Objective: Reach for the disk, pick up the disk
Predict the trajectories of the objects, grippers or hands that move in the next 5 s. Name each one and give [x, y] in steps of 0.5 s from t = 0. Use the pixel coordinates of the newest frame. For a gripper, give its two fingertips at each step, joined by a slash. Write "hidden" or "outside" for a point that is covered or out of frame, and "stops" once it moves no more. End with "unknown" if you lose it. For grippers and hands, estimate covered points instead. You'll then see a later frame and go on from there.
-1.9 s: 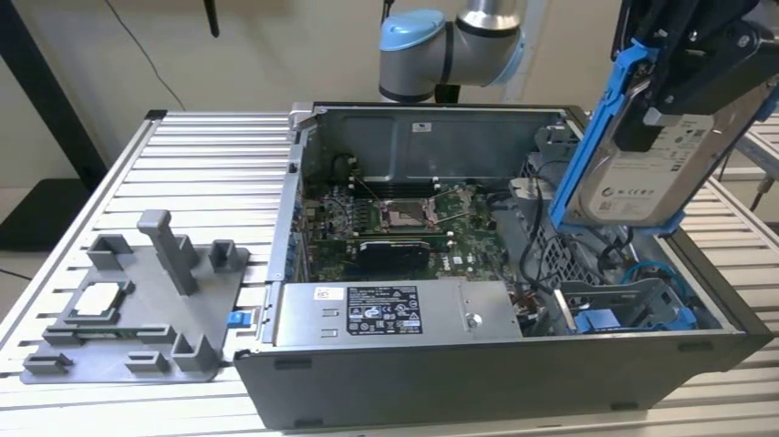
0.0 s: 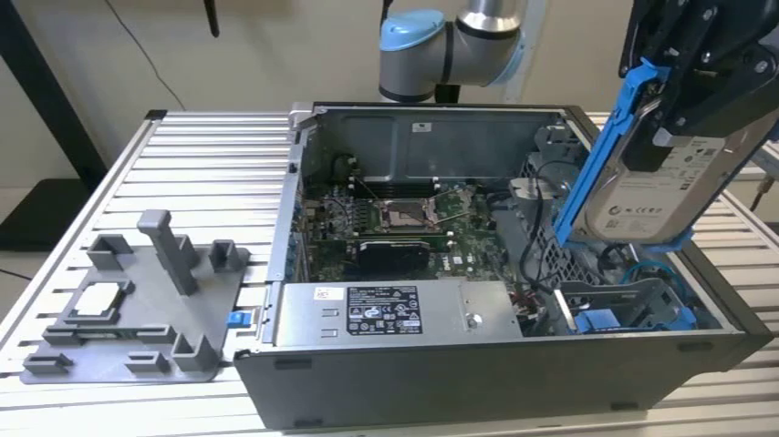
hard disk in blue caddy: [663, 168] [667, 178] [669, 186] [669, 187] [669, 188] [667, 192] [667, 198] [677, 205] [687, 213] [698, 220] [706, 226]
gripper: [647, 159]/[647, 159] [650, 171]/[650, 171] [650, 177]/[650, 177] [650, 178]/[650, 178] [649, 179]/[649, 179] [647, 183]/[647, 183] [646, 192]/[646, 192] [666, 201]/[666, 201] [685, 213]/[685, 213] [690, 219]/[690, 219] [690, 219]/[690, 219]

